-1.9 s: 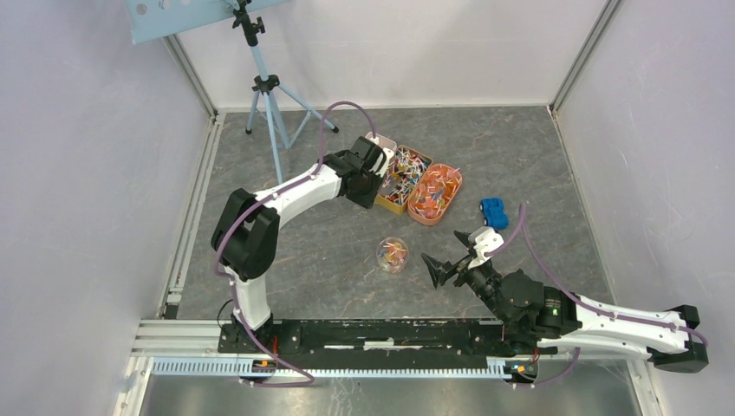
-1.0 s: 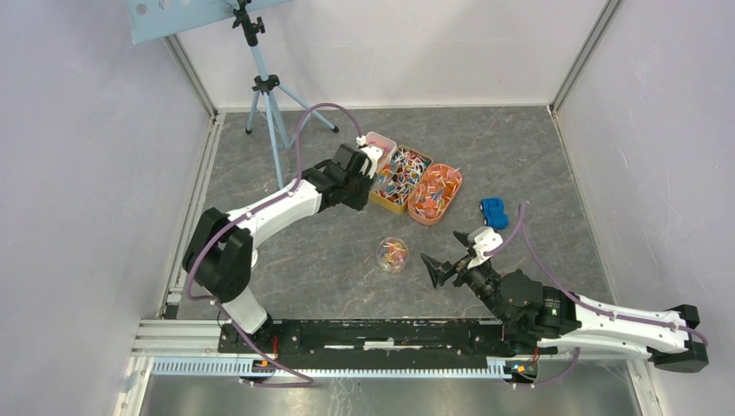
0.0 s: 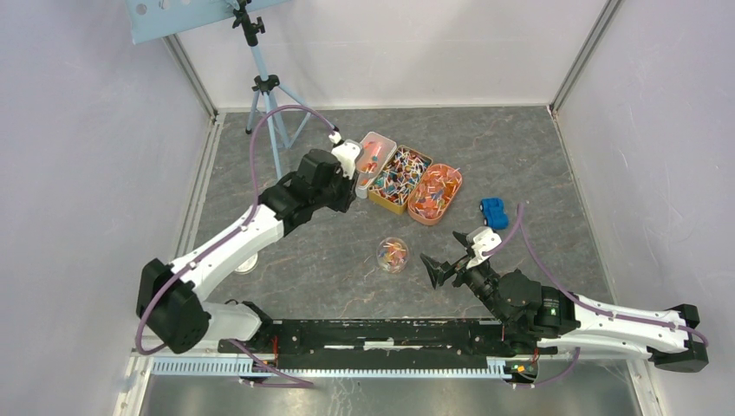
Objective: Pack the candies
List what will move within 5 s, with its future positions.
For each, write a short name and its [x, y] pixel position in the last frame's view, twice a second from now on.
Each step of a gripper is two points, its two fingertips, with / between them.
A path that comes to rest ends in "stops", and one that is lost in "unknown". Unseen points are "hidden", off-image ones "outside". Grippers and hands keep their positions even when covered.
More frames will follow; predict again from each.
clear plastic scoop: [359, 188] [350, 200] [343, 216] [343, 231] [350, 247] [361, 256] [370, 257] [375, 257] [373, 248] [369, 234] [374, 207]
robot's left gripper: [347, 191]/[354, 195] [337, 208]/[344, 213] [323, 235]/[330, 240] [320, 253]/[327, 258] [325, 265]/[331, 269] [328, 273]/[335, 278] [337, 273]/[343, 278] [339, 269]/[345, 274] [337, 267]/[344, 273] [334, 255]/[341, 260] [348, 219]/[356, 224]
robot's right gripper: [421, 253]/[452, 233] [422, 251]/[454, 231] [428, 247]/[460, 228] [427, 248]/[460, 229] [430, 246]/[463, 227] [435, 244]/[468, 225] [439, 242]/[472, 225] [442, 242]/[476, 225] [442, 242]/[475, 225] [440, 243]/[473, 226] [436, 246]/[469, 228]

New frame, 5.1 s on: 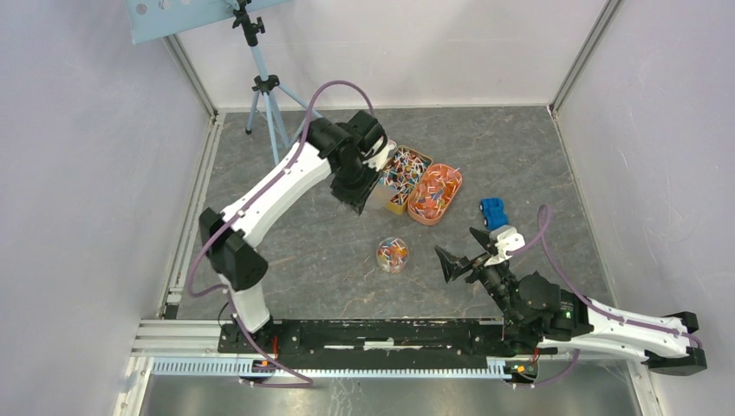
clear plastic scoop: [376, 201] [378, 188] [378, 186] [379, 187] [381, 187] [382, 187] [382, 186] [380, 181] [375, 173] [371, 167] [371, 191]
robot's left gripper: [352, 208]/[360, 212] [359, 195]/[366, 199] [361, 191]/[367, 195] [365, 191]/[371, 195] [366, 194]/[372, 198] [365, 195]/[371, 199] [363, 198]/[369, 203] [358, 191]/[365, 195] [353, 188]/[360, 192] [352, 183]/[359, 187] [347, 201]/[354, 206]

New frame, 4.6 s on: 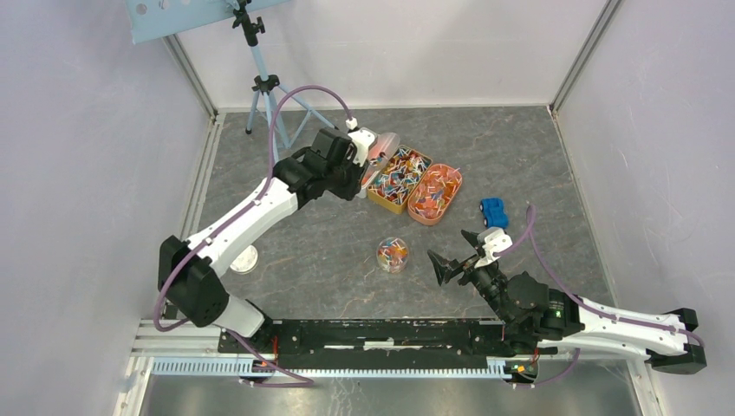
clear plastic scoop: [371, 167] [371, 198] [371, 229] [371, 249] [373, 259] [375, 258] [376, 257] [376, 257] [372, 234] [373, 198] [378, 185]
robot's left gripper: [352, 185]/[359, 189] [347, 208]/[354, 213] [341, 245]/[347, 251] [338, 269]/[344, 275] [338, 274]/[344, 281] [336, 276]/[343, 283] [335, 277]/[341, 283] [335, 275]/[341, 281] [333, 260]/[340, 267] [344, 205]/[352, 210] [354, 195]/[361, 200]
robot's right gripper: [429, 250]/[460, 231] [432, 248]/[465, 230] [437, 247]/[471, 230] [438, 247]/[471, 230] [440, 246]/[473, 229] [441, 246]/[474, 229] [441, 245]/[474, 229] [442, 245]/[475, 229] [439, 246]/[472, 229] [426, 253]/[457, 233] [428, 253]/[459, 233]

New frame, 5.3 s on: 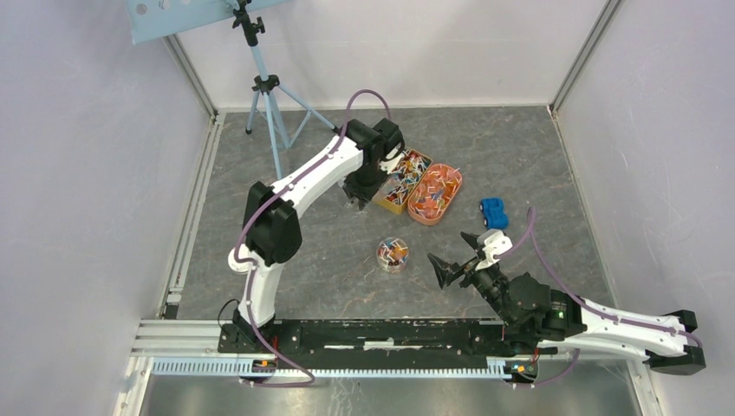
clear plastic scoop: [378, 191] [379, 190] [379, 186] [382, 183] [385, 180] [385, 180] [386, 180] [384, 181] [380, 182] [373, 181] [367, 181]
dark lollipop: hidden hidden hidden hidden hidden hidden hidden hidden [417, 158] [428, 159] [440, 159]
robot's left gripper: [354, 203]/[361, 208] [359, 198]/[365, 203] [363, 193]/[369, 197] [367, 191]/[373, 195] [369, 188]/[375, 192] [371, 188]/[377, 192] [372, 188]/[379, 192] [367, 193]/[372, 197] [364, 189]/[370, 193] [356, 188]/[362, 193] [343, 197]/[350, 202]

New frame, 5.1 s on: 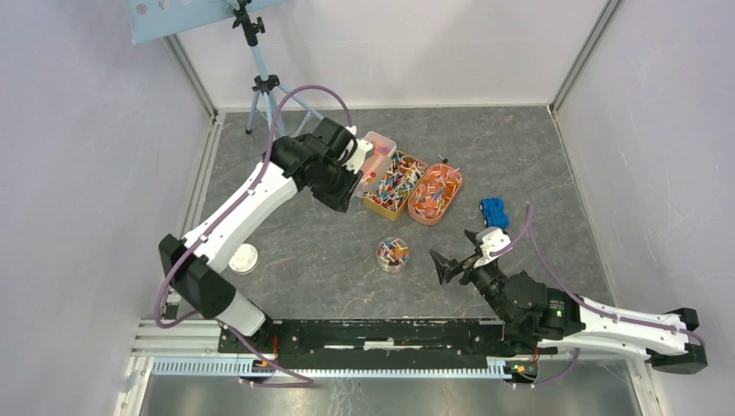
clear plastic scoop: [365, 180] [362, 223] [364, 244] [369, 253] [373, 256] [375, 255] [351, 215] [320, 181] [311, 193] stops
dark lollipop: [443, 160] [429, 151] [441, 150] [438, 157] [435, 157] [441, 151] [444, 154] [438, 157] [428, 152] [435, 148] [442, 146]
robot's left gripper: [339, 205]/[346, 210] [331, 250]/[338, 255] [330, 269]/[337, 274] [334, 276]/[341, 282] [336, 280]/[343, 287] [336, 280]/[343, 287] [340, 248]/[347, 254] [295, 208]/[304, 208] [313, 212]/[321, 211] [311, 213]/[320, 212] [286, 199]/[316, 188]

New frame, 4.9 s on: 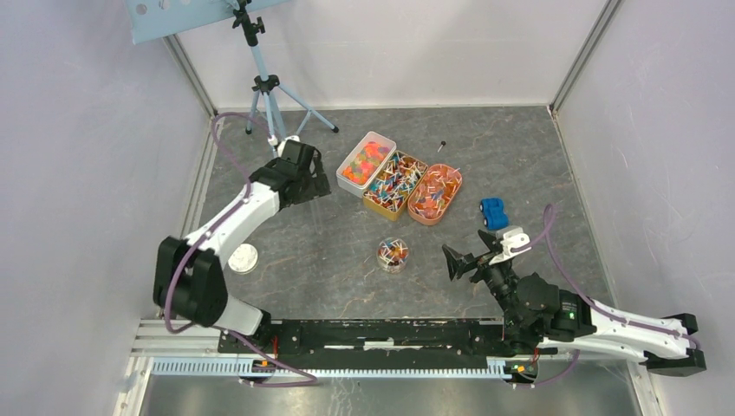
dark lollipop: [441, 145] [446, 152] [441, 158] [435, 160] stops
robot's left gripper: [293, 199]/[322, 190] [236, 238]/[258, 213] [227, 264]/[244, 238] [231, 268]/[247, 243] [232, 268]/[248, 243] [234, 269]/[247, 248] [233, 265]/[246, 245] [231, 271]/[248, 247] [235, 272]/[249, 252] [250, 257]/[270, 242] [225, 261]/[246, 237]
robot's right gripper: [444, 244]/[477, 231] [436, 246]/[470, 231] [430, 245]/[463, 230] stops

